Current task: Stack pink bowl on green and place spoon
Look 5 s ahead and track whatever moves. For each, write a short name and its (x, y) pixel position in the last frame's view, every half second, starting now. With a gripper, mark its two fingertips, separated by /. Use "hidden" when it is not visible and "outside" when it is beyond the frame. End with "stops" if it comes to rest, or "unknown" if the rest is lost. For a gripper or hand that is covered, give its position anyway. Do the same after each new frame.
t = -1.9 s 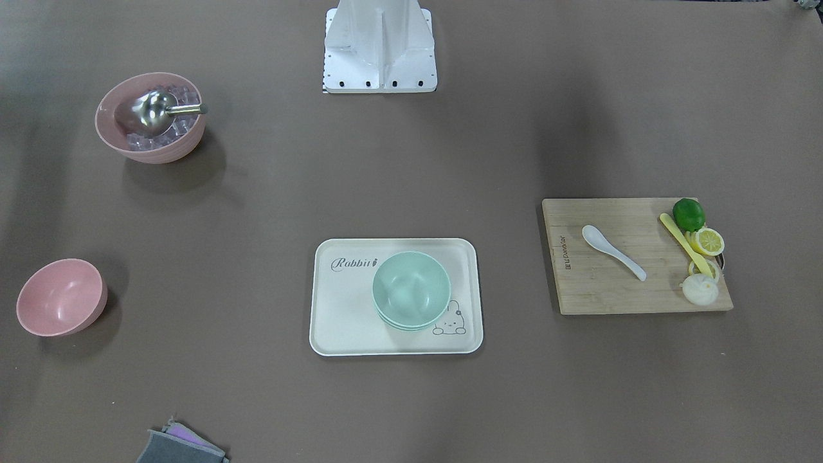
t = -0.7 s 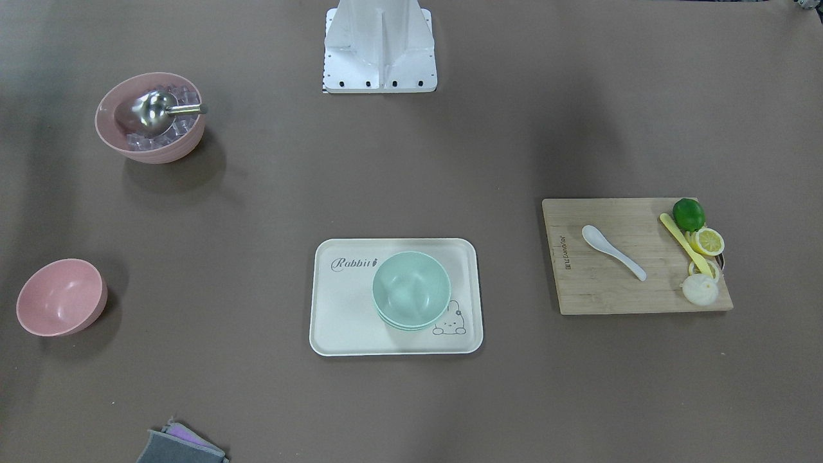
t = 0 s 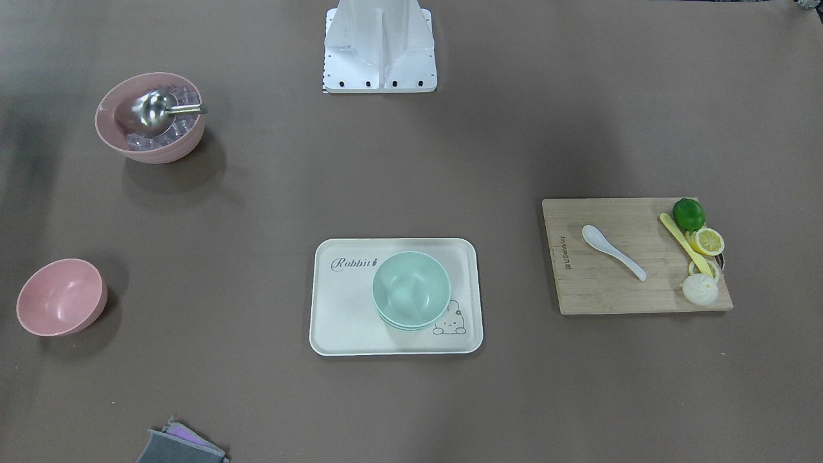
empty pink bowl: (62, 297) (62, 297) (62, 297) (62, 297) (71, 300) (88, 304) (104, 309) (247, 297) (360, 289) (394, 289) (418, 288)
robot's right gripper: outside (4, 267)/outside (66, 294)/(11, 305) (61, 294)/(9, 301) (46, 294)/(13, 298) (27, 300)/(25, 300) (68, 315)/(65, 315) (221, 311)/(219, 312) (333, 286)/(331, 285) (378, 286)/(376, 285) (374, 287)/(371, 287)

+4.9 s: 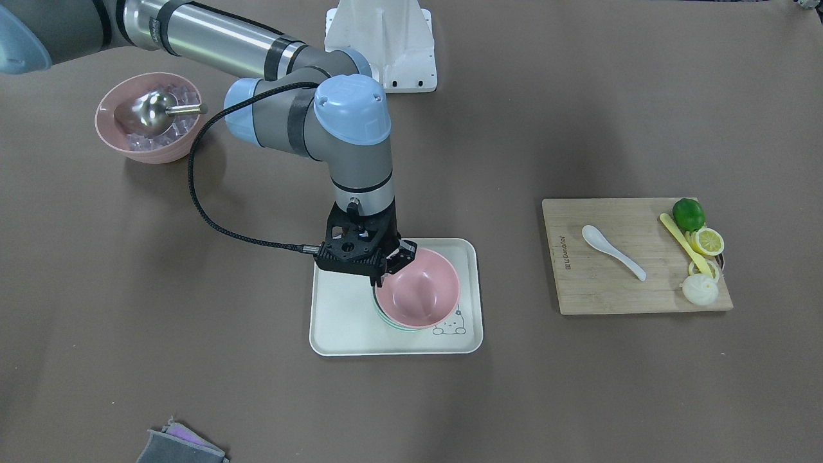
white spoon: (612, 252) (612, 252) (612, 252) (612, 252) (612, 252) (612, 252) (612, 252) (612, 252) (612, 252) (615, 250) (574, 257)
robot's left gripper: outside outside outside outside (795, 235)/(749, 240) (711, 252)/(673, 268) (652, 250)/(618, 268) (644, 254)/(614, 273) (633, 267)/(628, 271) (631, 267)/(625, 271) (605, 272)/(600, 275)
robot's right gripper: (374, 287)/(372, 287) (373, 285)/(371, 285) (376, 285)/(368, 284) (360, 291)/(312, 287) (207, 290)/(147, 296) (1, 266)/outside outside outside stops

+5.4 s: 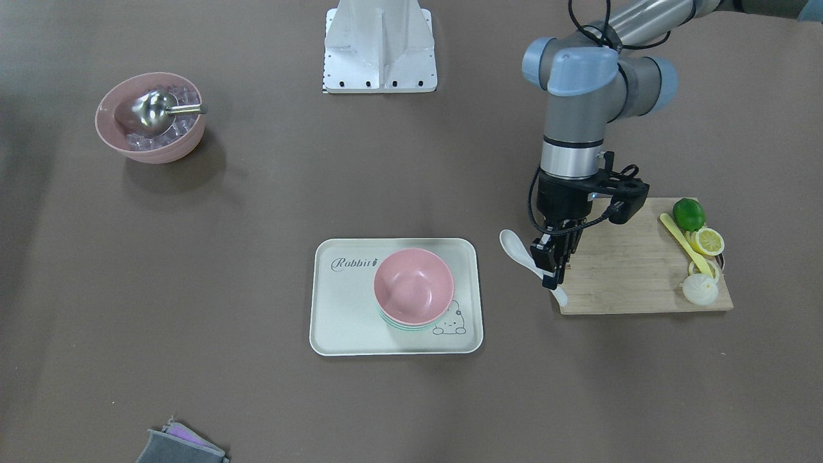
white spoon: (531, 265) (466, 289) (429, 289) (416, 286) (411, 283) (421, 293) (427, 301) stops
robot's left gripper: (556, 285)/(552, 290) (497, 307)/(491, 312) (446, 310)/(440, 316) (438, 304)/(432, 309) (434, 299)/(428, 304) (434, 297)/(425, 304) (457, 265)/(418, 286) (539, 230)/(490, 241) (703, 226)/(645, 227) outside/(820, 183) outside

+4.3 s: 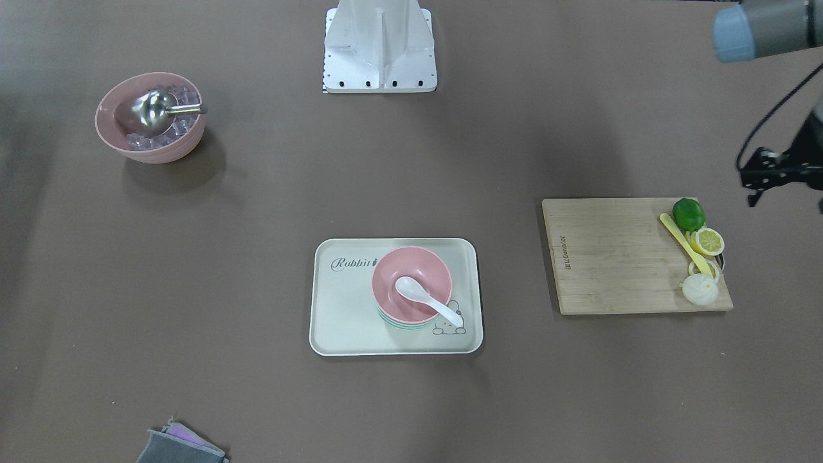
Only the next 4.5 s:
robot's left gripper: (819, 212)/(754, 205) outside outside outside outside outside stops

